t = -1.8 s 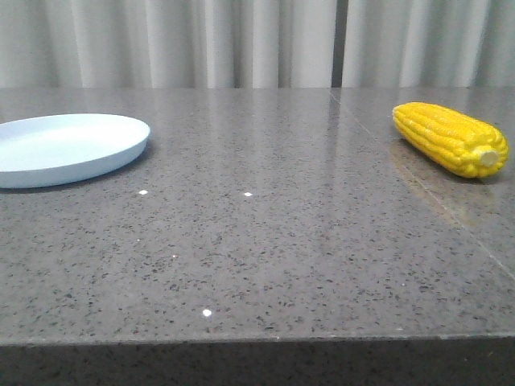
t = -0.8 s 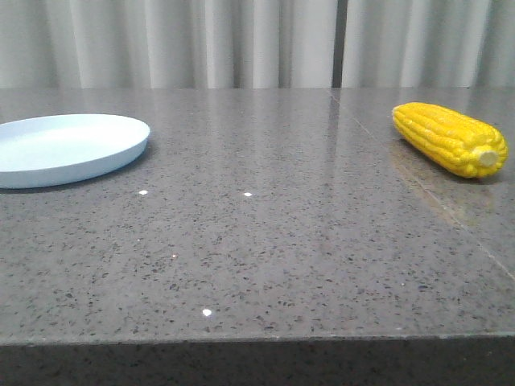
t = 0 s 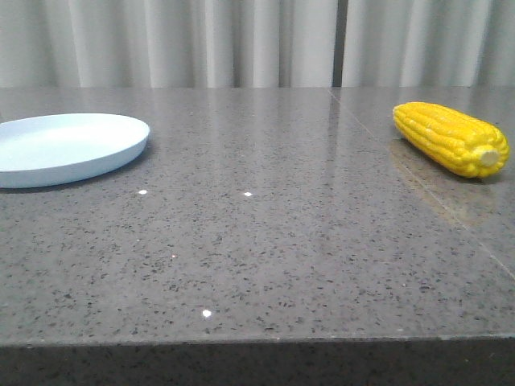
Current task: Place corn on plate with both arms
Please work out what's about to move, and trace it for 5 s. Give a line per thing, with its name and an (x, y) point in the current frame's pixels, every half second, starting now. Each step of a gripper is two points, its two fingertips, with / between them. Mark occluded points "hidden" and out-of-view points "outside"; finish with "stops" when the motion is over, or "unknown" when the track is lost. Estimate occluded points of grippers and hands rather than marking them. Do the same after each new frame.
light blue plate: (58, 150) (58, 150) (58, 150) (58, 150) (58, 150) (58, 150) (64, 151) (89, 138) (201, 111) (216, 147) (222, 165)
robot's left gripper: outside outside outside outside outside outside outside outside (118, 89)/(119, 88) (143, 140)/(144, 140) (119, 131)/(150, 129)

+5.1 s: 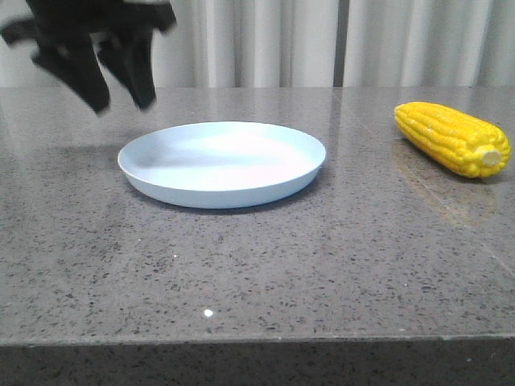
yellow corn cob: (451, 139) (451, 139) (451, 139) (451, 139) (451, 139) (451, 139) (452, 139) (451, 136) (416, 99) (311, 76) (233, 129)
robot's left gripper: (103, 93)/(138, 91) outside outside outside outside stops
robot's right gripper: outside outside outside outside outside outside (430, 85)/(485, 99) (424, 128)/(463, 138) (412, 85)/(451, 97) (259, 50)/(304, 59) (217, 132)/(261, 137)

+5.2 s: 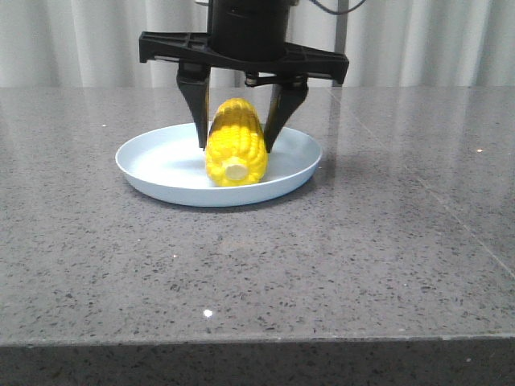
robot's right gripper: (215, 135)/(266, 140) (236, 57)/(297, 66) outside outside outside outside outside outside outside outside outside

